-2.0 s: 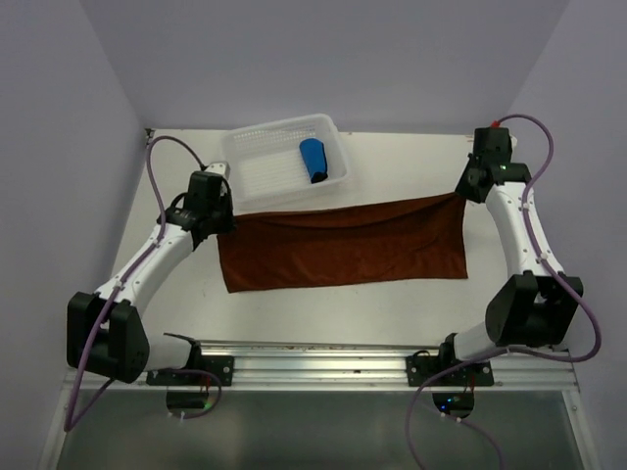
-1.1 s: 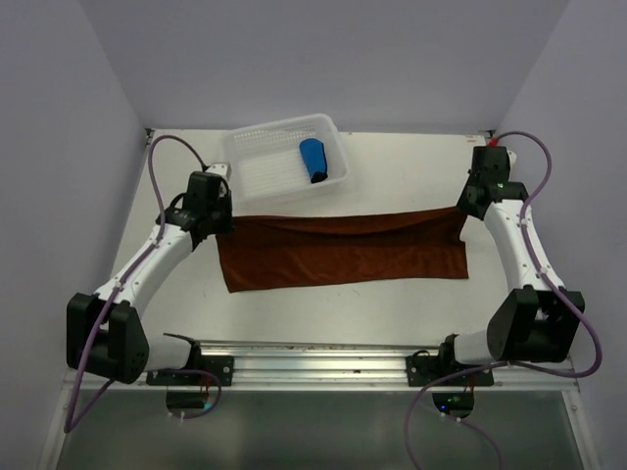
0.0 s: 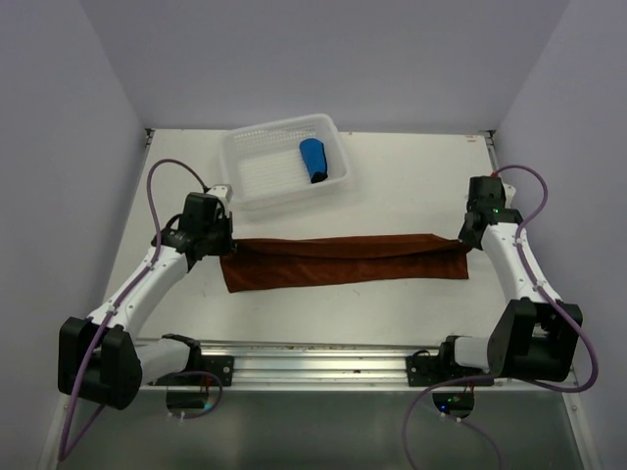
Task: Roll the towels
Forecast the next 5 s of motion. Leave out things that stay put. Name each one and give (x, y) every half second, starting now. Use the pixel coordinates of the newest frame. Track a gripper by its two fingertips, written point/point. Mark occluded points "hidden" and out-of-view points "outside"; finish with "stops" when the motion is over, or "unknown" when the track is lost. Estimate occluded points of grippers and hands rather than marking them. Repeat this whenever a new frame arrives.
brown towel: (343, 260) (343, 257) (341, 245) (342, 245) (342, 251) (344, 255) stops
robot's left gripper: (234, 246)/(234, 246) (229, 234)/(229, 234) (231, 218)/(231, 218) (233, 219)/(233, 219) (232, 226)/(232, 226) (232, 237)/(232, 237) (235, 249)/(235, 249) (237, 252)/(237, 252) (234, 258)/(241, 257) (234, 253)/(250, 254) (235, 254)/(252, 252)
robot's right gripper: (475, 244)/(475, 244) (473, 231)/(473, 231) (467, 202)/(467, 202) (468, 195)/(468, 195) (471, 217)/(471, 217) (471, 222)/(472, 222) (470, 236)/(472, 236) (470, 245)/(471, 246) (467, 251)/(475, 255) (468, 248)/(490, 260) (456, 222)/(467, 227)

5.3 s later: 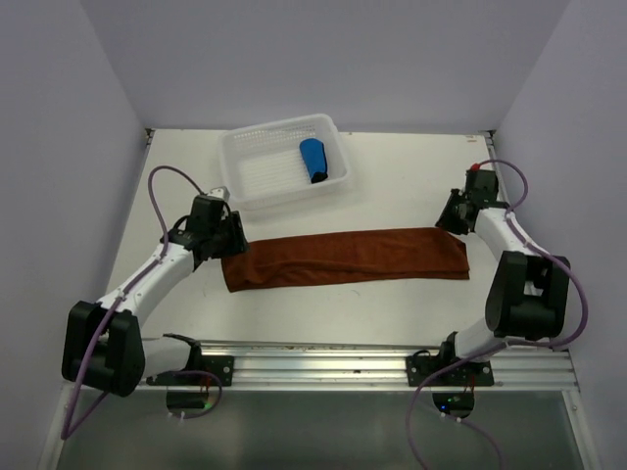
brown towel: (345, 258) (346, 256) (353, 249) (357, 246) stops
robot's right gripper: (437, 224)/(441, 226) (423, 234)/(424, 235) (430, 215)/(431, 215) (405, 210)/(411, 212) (346, 238)/(351, 237) (273, 282)/(279, 276) (261, 285)/(267, 279) (261, 284)/(268, 278) (255, 283)/(262, 277) (254, 285)/(262, 278) (256, 279)/(257, 278)

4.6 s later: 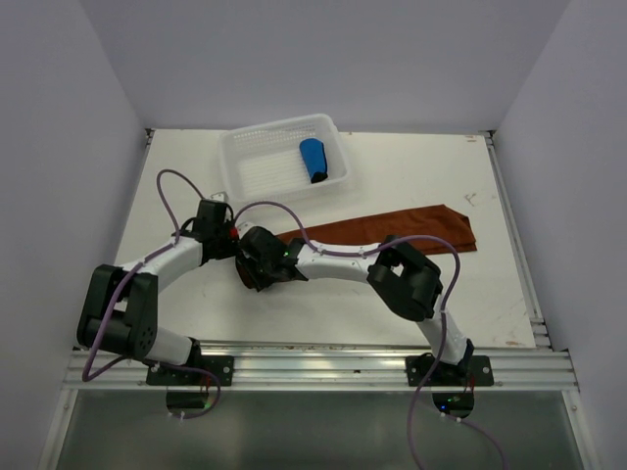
brown towel: (357, 246) (357, 246) (357, 246) (357, 246) (357, 246) (357, 246) (354, 246) (351, 246) (345, 247) (328, 248) (304, 246)
robot's left gripper: (240, 250)/(240, 250) (240, 251)/(240, 251) (241, 251)/(241, 251) (241, 250)/(241, 250) (242, 251)/(242, 251) (242, 248)/(242, 248) (242, 247)/(242, 247) (238, 247)/(238, 247) (228, 253)/(228, 253) (210, 251)/(210, 251) (176, 232)/(176, 232)
robot's right gripper: (254, 283)/(261, 277) (257, 279)/(257, 279) (255, 282)/(255, 282) (251, 282)/(260, 278) (255, 279)/(256, 278) (253, 274)/(253, 274) (244, 281)/(244, 281) (260, 276)/(270, 274) (334, 216)/(342, 216) (397, 208)/(405, 210) (395, 215)/(403, 217)

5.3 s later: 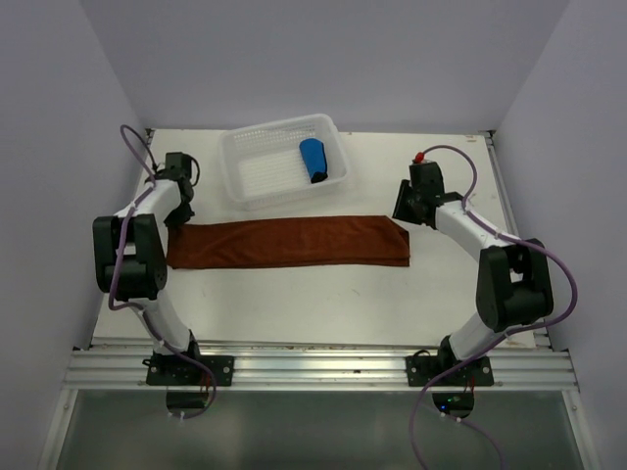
robot's left gripper: (171, 226)/(175, 225) (158, 219)/(175, 213) (207, 213)/(230, 208) (283, 224)/(304, 228) (309, 225)/(328, 230) (308, 225)/(326, 231) (308, 226)/(326, 231) (310, 228)/(329, 234) (310, 235)/(328, 241) stops
robot's right gripper: (395, 215)/(403, 217) (396, 218)/(404, 220) (408, 237)/(415, 240) (406, 244)/(413, 248) (403, 251)/(410, 254) (405, 256)/(405, 256) (406, 243)/(406, 243) (397, 222)/(397, 222) (393, 206)/(393, 206) (380, 198)/(380, 198) (379, 202)/(379, 202)

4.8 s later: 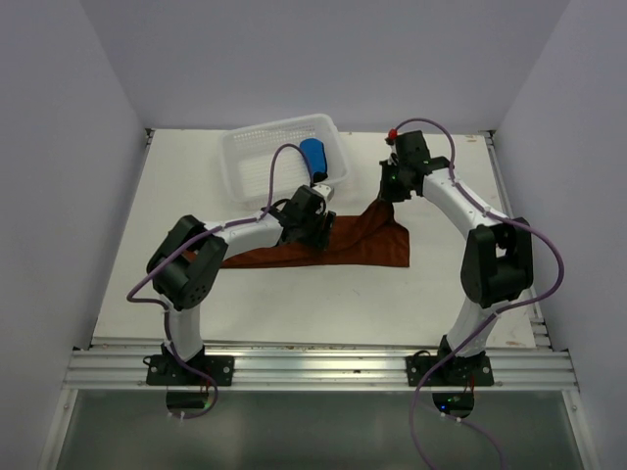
brown towel: (294, 240) (293, 241) (291, 242) (290, 243) (290, 243) (290, 243) (300, 243) (336, 244) (365, 245) (344, 245) (328, 247)
robot's left gripper: (309, 237)/(328, 243) (309, 238)/(328, 244) (308, 238)/(326, 244) (306, 236)/(324, 243) (301, 229)/(322, 236) (276, 218)/(300, 225) (240, 209)/(270, 215) (226, 216)/(258, 221) stops
robot's right gripper: (379, 201)/(379, 201) (383, 209)/(383, 209) (397, 227)/(397, 227) (403, 255)/(403, 255) (397, 255)/(409, 256) (401, 247)/(414, 250) (410, 250)/(410, 250) (460, 235)/(460, 235) (482, 212)/(482, 212) (400, 204)/(400, 204) (325, 216)/(325, 216)

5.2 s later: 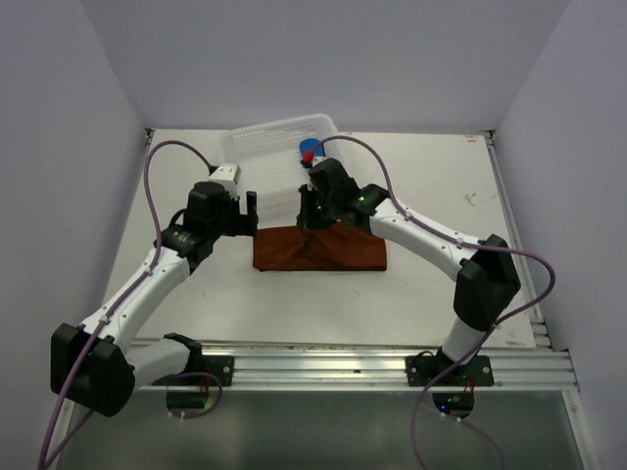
robot's left gripper: (225, 215)/(257, 218) (220, 212)/(252, 214) (216, 210)/(249, 212) (212, 208)/(246, 209) (209, 207)/(243, 208) (209, 207)/(243, 208) (208, 207)/(242, 208) (208, 207)/(242, 208) (223, 211)/(255, 212) (239, 246)/(267, 243) (238, 241)/(265, 237)
robot's right gripper: (299, 225)/(299, 225) (265, 239)/(265, 239) (261, 254)/(261, 254) (239, 252)/(248, 250) (247, 244)/(253, 242) (259, 239)/(260, 239) (258, 245)/(260, 244) (256, 244)/(263, 241) (330, 203)/(340, 202) (362, 218)/(372, 219) (362, 224)/(366, 224)

